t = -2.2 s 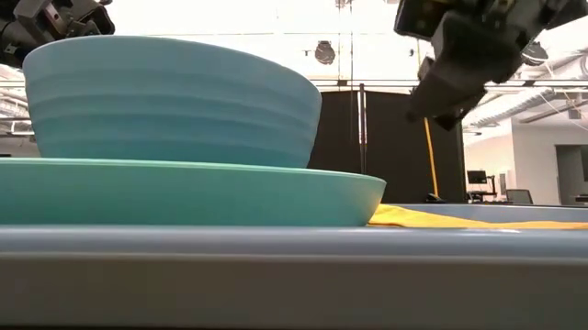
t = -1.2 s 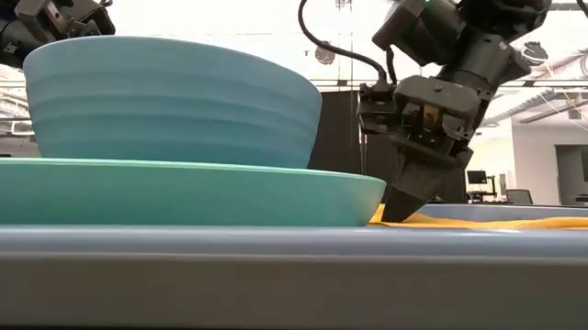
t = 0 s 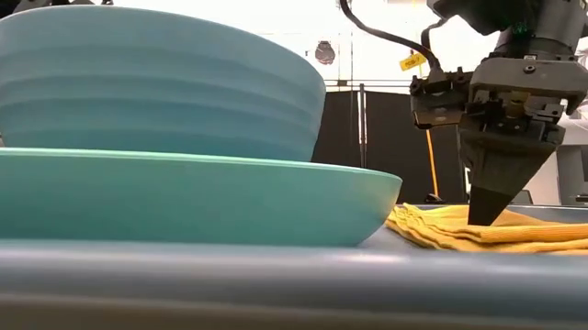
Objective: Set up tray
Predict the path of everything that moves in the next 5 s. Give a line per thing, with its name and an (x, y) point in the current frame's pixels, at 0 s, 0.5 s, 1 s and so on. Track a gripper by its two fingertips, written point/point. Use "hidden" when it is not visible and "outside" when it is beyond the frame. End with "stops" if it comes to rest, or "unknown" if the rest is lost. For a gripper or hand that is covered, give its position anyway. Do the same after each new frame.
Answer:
robot's left gripper: (177, 88)/(173, 78) (177, 90)/(174, 80) (145, 157)/(150, 149) (153, 125)/(157, 119) (155, 123)/(159, 117) (152, 127)/(155, 121) (137, 138)/(142, 129) (25, 181)/(38, 169) outside outside outside
robot's right gripper: (507, 237)/(507, 237) (401, 98)/(400, 105) (390, 44)/(387, 57) (450, 35)/(444, 46) (452, 75)/(448, 81) (464, 66)/(459, 73) (459, 70)/(454, 77) stops

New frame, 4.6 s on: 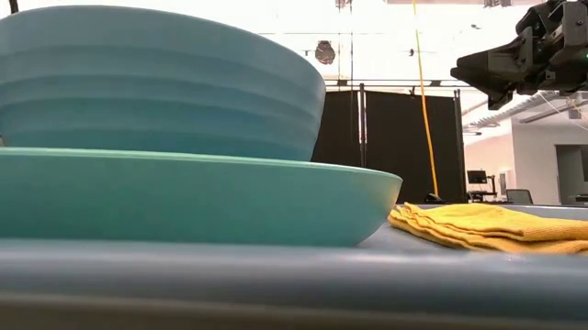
orange-handled fork: hidden hidden hidden hidden hidden hidden (193, 1) (283, 1) (391, 44) (412, 85) (422, 106)
robot's left gripper: outside outside outside outside outside (9, 140)/(11, 139) outside outside (416, 25)/(417, 24) (426, 90)/(427, 88) (423, 103)/(423, 101)

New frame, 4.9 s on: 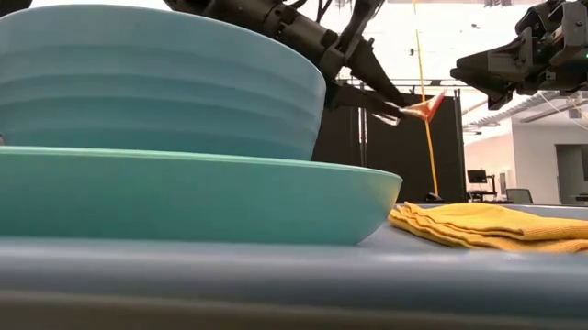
orange-handled fork: (414, 111) (451, 88) (462, 83) (386, 131) (356, 131) (356, 130) (355, 129) (353, 131) (365, 128) (428, 121) (500, 130)
robot's left gripper: (416, 104)/(417, 103) (479, 67)/(480, 65) (464, 75)/(465, 73) (397, 113)/(398, 113) (369, 109)/(370, 109) (366, 108)/(367, 108) (367, 105)/(368, 105) (365, 109)/(366, 108) (365, 95)/(373, 93) (332, 27)/(341, 24) (288, 26)/(297, 22)
robot's right gripper: (459, 73)/(454, 80) (458, 69)/(453, 75) (459, 52)/(454, 60) (459, 39)/(454, 51) (429, 79)/(432, 84) (387, 73)/(393, 80) (364, 82)/(372, 91) (368, 75)/(370, 77) (371, 82)/(371, 82) (398, 68)/(398, 69) (417, 100)/(417, 100)

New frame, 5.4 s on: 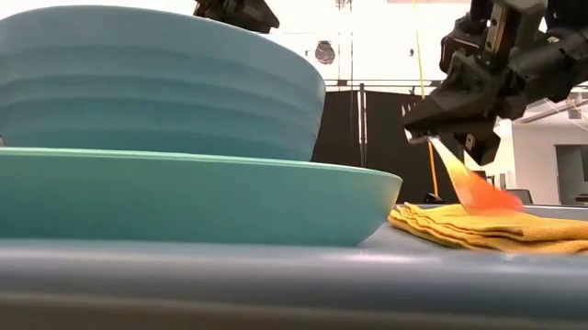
orange-handled fork: (457, 167) (501, 182) (511, 204) (503, 209) (485, 217) (476, 222) stops
robot's left gripper: (282, 29)/(290, 25) (281, 28)/(290, 24) (280, 28)/(289, 24) (280, 29)/(289, 24) (280, 29)/(289, 24) (245, 33)/(254, 30) (169, 67)/(179, 65) (112, 124)/(123, 121) (127, 145)/(138, 140) (133, 150)/(143, 145) (144, 157)/(155, 152)
robot's right gripper: (409, 118)/(409, 118) (418, 124)/(418, 124) (429, 146)/(429, 149) (415, 138)/(416, 146) (409, 138)/(411, 149) (386, 127)/(388, 134) (398, 31)/(397, 39) (427, 19)/(425, 27) (445, 36)/(443, 44) (458, 54)/(456, 61) (456, 91)/(455, 96)

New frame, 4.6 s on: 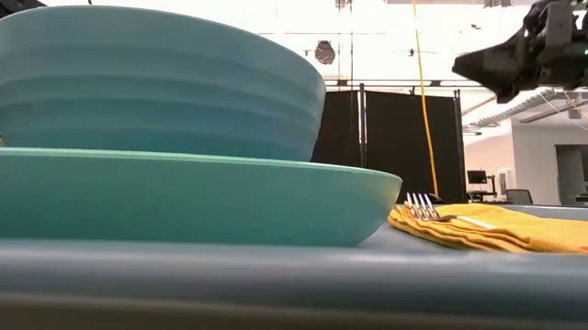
orange-handled spoon: hidden hidden hidden hidden hidden hidden hidden hidden (167, 7) hidden (461, 17)
robot's left gripper: (133, 154)/(144, 149) (140, 165)/(151, 160) (128, 191)/(139, 187) (126, 202)/(138, 198) (130, 208)/(142, 205) (142, 204)/(142, 204) (144, 200)/(144, 200) (177, 155)/(177, 155) (224, 42)/(224, 42) outside outside
robot's right gripper: (457, 70)/(454, 76) (456, 90)/(455, 95) (456, 87)/(455, 92) (456, 86)/(454, 91) (456, 86)/(454, 91) (456, 86)/(454, 91) (456, 86)/(454, 91) (456, 85)/(454, 91) (456, 85)/(454, 90) (455, 83)/(454, 89) (455, 74)/(454, 80)

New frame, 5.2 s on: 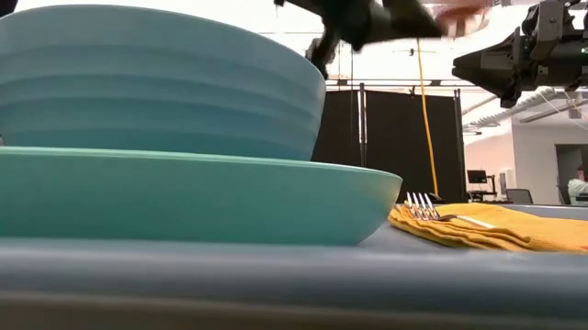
orange-handled spoon: (461, 17) (522, 113) (523, 123) (524, 134) (502, 146) (492, 135) (484, 145) (484, 153) (490, 157) (496, 149) (498, 129)
robot's left gripper: (446, 26)/(446, 26) (460, 90)/(460, 90) (447, 103)/(447, 103) (457, 106)/(457, 106) (453, 103)/(453, 103) (452, 98)/(452, 98) (450, 103)/(450, 103) (449, 106)/(449, 106) (455, 101)/(455, 101) (470, 88)/(470, 88) (465, 80)/(465, 80)
robot's right gripper: (456, 69)/(454, 76) (456, 66)/(454, 74) (456, 66)/(454, 74) (458, 61)/(455, 70) (457, 91)/(454, 101) (480, 110)/(474, 123) (483, 101)/(476, 115) (479, 111)/(472, 124) (481, 110)/(474, 123) (483, 107)/(476, 121) (483, 104)/(476, 119)

